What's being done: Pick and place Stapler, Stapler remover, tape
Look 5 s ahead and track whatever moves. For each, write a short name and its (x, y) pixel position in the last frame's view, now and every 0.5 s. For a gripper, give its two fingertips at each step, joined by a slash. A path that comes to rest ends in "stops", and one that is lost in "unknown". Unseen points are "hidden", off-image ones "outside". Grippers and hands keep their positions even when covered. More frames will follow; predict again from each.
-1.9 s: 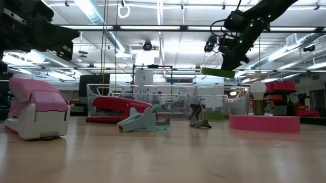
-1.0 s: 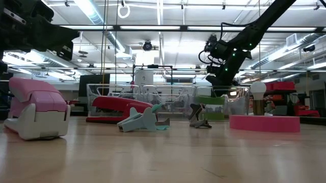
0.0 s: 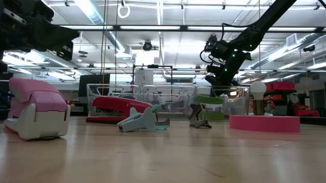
green tape roll: (210, 100) (211, 101) (211, 103) (212, 104) (212, 106) (213, 108) stops
robot's right gripper: (210, 98)/(212, 98) (208, 98)/(214, 98) (207, 97)/(213, 97) (206, 94)/(210, 95) (209, 97)/(209, 97) (210, 108)/(210, 108) (209, 107)/(209, 107) (205, 83)/(205, 83) (207, 69)/(207, 69) (214, 54)/(214, 54) (232, 46)/(232, 46)

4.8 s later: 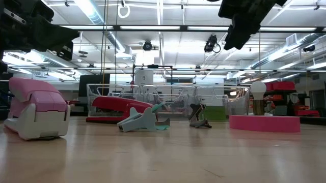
pink tape roll: (265, 124) (265, 124) (265, 124) (265, 124) (265, 124) (265, 124) (268, 124) (269, 123) (253, 109) (222, 78) (212, 71)
robot's right gripper: (226, 48)/(226, 48) (247, 58)/(247, 58) (284, 88)/(280, 91) (299, 93)/(277, 99) (304, 105)/(276, 110) (308, 124)/(278, 125) (301, 124)/(283, 124) (296, 123)/(285, 123) (282, 114)/(272, 115) (225, 71)/(221, 72) (214, 70)/(212, 71)

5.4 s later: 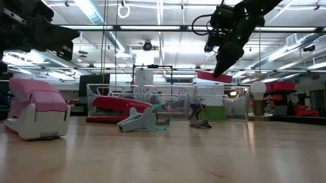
pink tape roll: (214, 77) (214, 77) (214, 79) (214, 83) (214, 87) (213, 93) (212, 99) (212, 101) stops
robot's right gripper: (214, 77)/(213, 78) (215, 79)/(215, 79) (211, 77)/(211, 77) (206, 64)/(207, 65) (203, 74)/(204, 75) (208, 92)/(208, 93) (206, 97)/(207, 98) (205, 97)/(207, 98) (204, 92)/(207, 94) (201, 72)/(203, 75) (197, 64)/(198, 68)

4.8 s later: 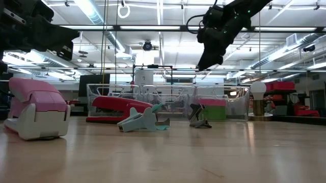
robot's right gripper: (199, 66)/(200, 70) (198, 60)/(197, 65) (209, 54)/(205, 60) (219, 64)/(213, 69) (226, 73)/(219, 77) (230, 86)/(219, 83) (224, 86)/(215, 82) (227, 95)/(216, 87) (219, 103)/(209, 95) (208, 101)/(199, 93) (212, 114)/(202, 106)

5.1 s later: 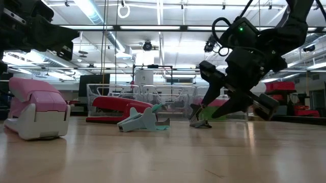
dark staple remover: (199, 116) (199, 116) (199, 116) (199, 116) (200, 116) (200, 116) (200, 116) (199, 115) (199, 114) (188, 95) (180, 82)
robot's right gripper: (213, 117)/(202, 108) (209, 115)/(200, 107) (207, 113)/(201, 108) (208, 112)/(202, 107) (207, 112)/(201, 108) (207, 109)/(202, 105) (206, 110)/(201, 105) (205, 108)/(203, 106) (204, 107)/(203, 107) (190, 84)/(190, 83) (183, 73)/(183, 73)

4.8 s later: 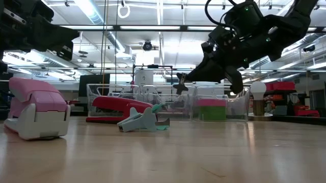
dark staple remover: (181, 83) (179, 81) (177, 78) (176, 75) (177, 71) (178, 66) (178, 77) (178, 87) (177, 97) (175, 104) (174, 106)
robot's right gripper: (188, 79)/(187, 79) (170, 56)/(170, 55) (173, 59)/(173, 59) (183, 74)/(183, 74) (184, 72)/(184, 73) (184, 64)/(184, 64) (185, 63)/(185, 63) (183, 70)/(183, 70) (183, 92)/(183, 93) (181, 98)/(181, 98) (179, 97)/(180, 98)

